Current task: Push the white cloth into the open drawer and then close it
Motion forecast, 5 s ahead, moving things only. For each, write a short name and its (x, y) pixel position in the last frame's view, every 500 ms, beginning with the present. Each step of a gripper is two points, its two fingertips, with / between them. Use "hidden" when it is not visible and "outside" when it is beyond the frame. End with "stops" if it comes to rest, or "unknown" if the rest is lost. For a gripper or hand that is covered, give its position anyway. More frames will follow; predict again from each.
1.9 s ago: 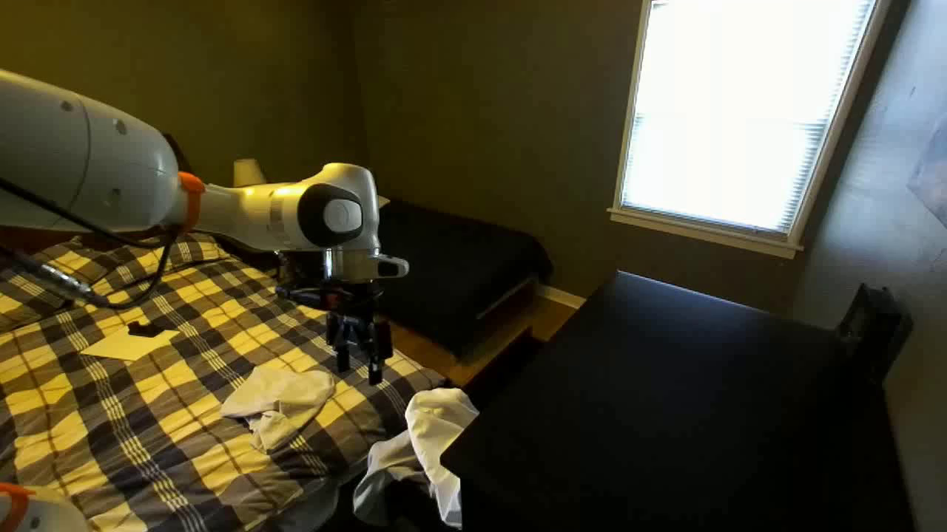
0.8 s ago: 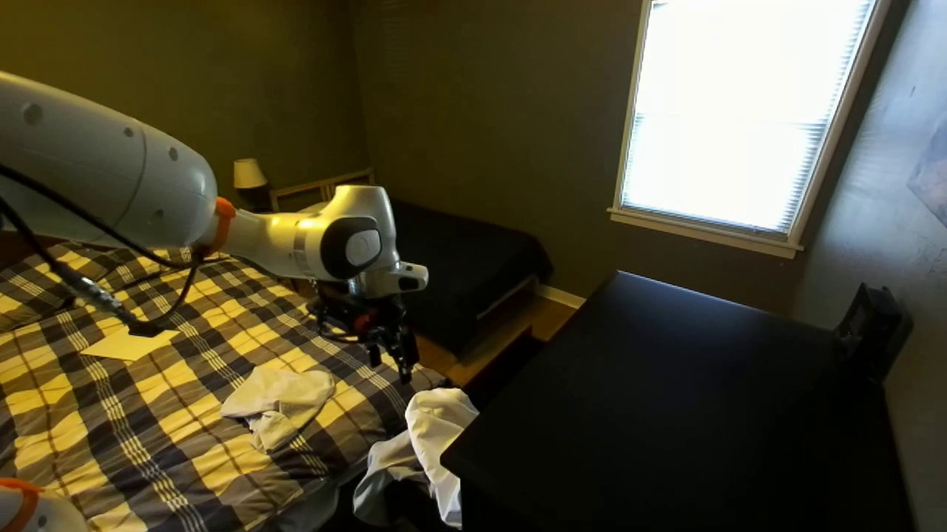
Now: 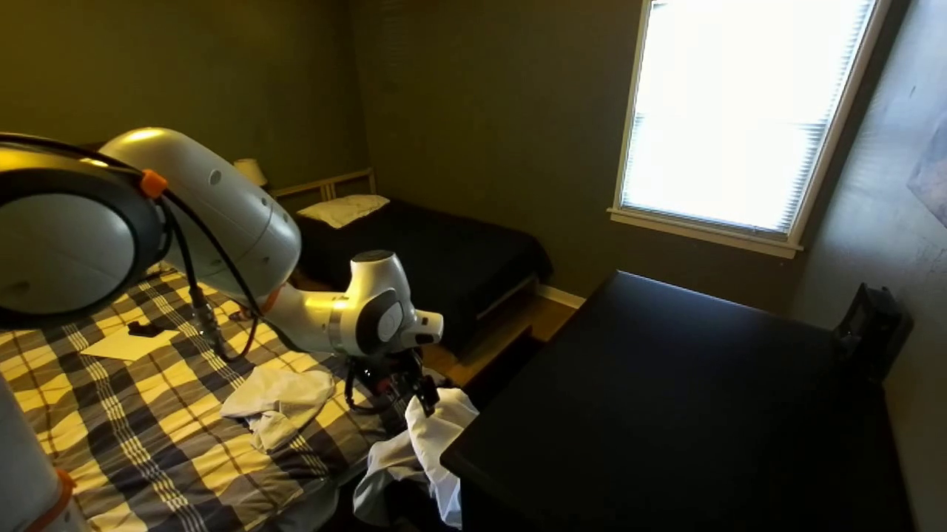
white cloth: (420, 452) (420, 452) (420, 452) (420, 452) (421, 452) (427, 447) (432, 443) (436, 444) (439, 452) (443, 459) (444, 461)
gripper: (430, 412)/(406, 392) (431, 412)/(406, 393) (436, 414)/(409, 397) (438, 421)/(408, 408) (438, 422)/(413, 414) (433, 420)/(426, 418) (442, 411)/(441, 410) (479, 405)/(479, 405) (489, 449)/(488, 448) (479, 476)/(479, 475) (488, 489)/(486, 484)

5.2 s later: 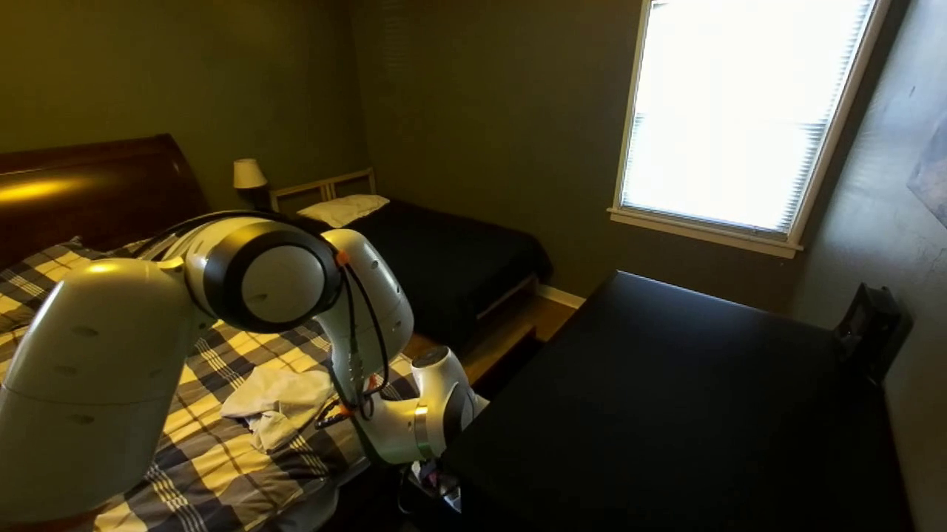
gripper: (491, 479)/(486, 467) (491, 424)/(477, 396) (431, 395)/(409, 370) (404, 415)/(380, 394) (427, 409)/(401, 392) (427, 420)/(404, 407) (428, 433)/(406, 423) (423, 437)/(414, 433) (424, 435)/(418, 432) (425, 414)/(419, 410) (424, 421)/(414, 414)

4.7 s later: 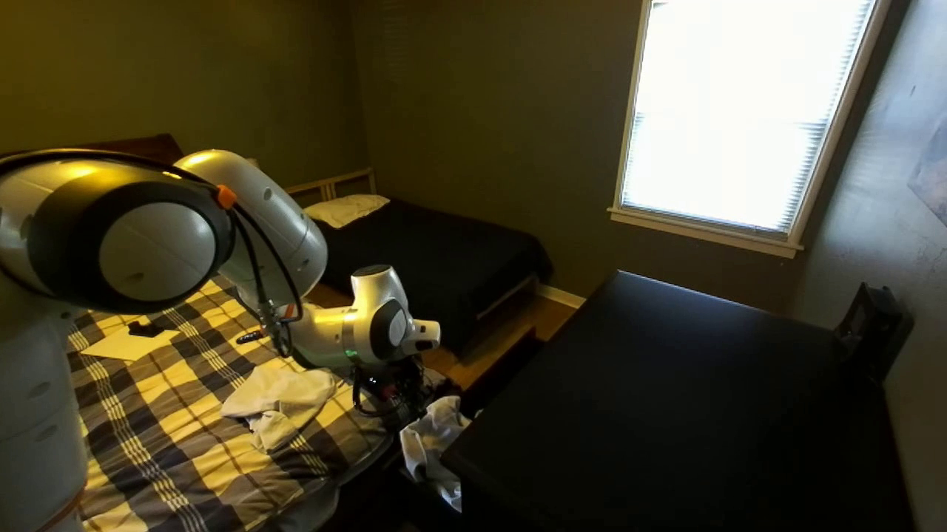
white cloth: (438, 449) (438, 449) (441, 446) (444, 443) (449, 443) (456, 445) (458, 452) (452, 462) stops
gripper: (423, 415)/(419, 412) (425, 427)/(409, 416) (417, 436)/(412, 432) (421, 425)/(420, 425) (470, 392)/(470, 392) (492, 423)/(491, 423) (468, 476)/(467, 476) (471, 509)/(471, 508) (479, 505)/(476, 495) (482, 452)/(472, 427) (487, 432)/(479, 402)

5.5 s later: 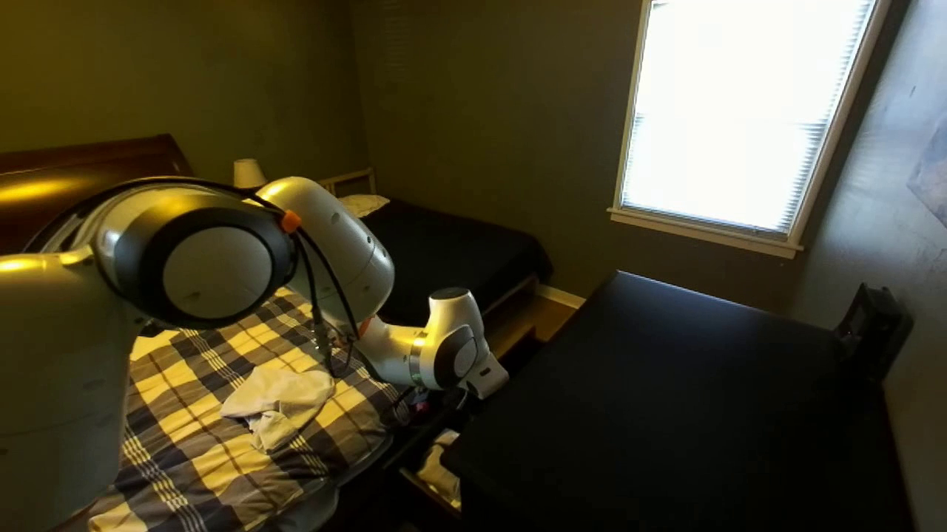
gripper: (486, 454)/(491, 421) (494, 465)/(506, 433) (495, 461)/(507, 429) (490, 468)/(502, 438) (489, 481)/(501, 451) (496, 460)/(508, 431) (484, 422)/(496, 392) (451, 402)/(466, 373) (424, 401)/(446, 377) stops

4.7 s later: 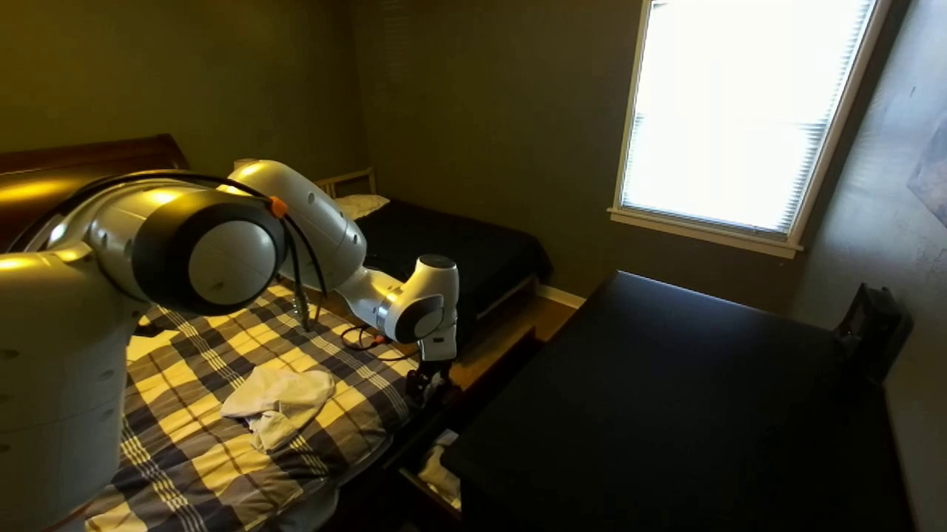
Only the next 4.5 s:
black dresser drawer: (488, 414) (488, 414) (488, 414) (489, 414) (505, 423) (520, 432) (531, 439) hidden hidden hidden
gripper: (420, 402)/(443, 379) (418, 404)/(441, 382) (422, 414)/(446, 392) (429, 420)/(453, 398) (439, 427)/(463, 404) (464, 436)/(487, 411) (489, 455)/(512, 427) (499, 468)/(520, 439) (471, 439)/(487, 411) (448, 396)/(456, 370)

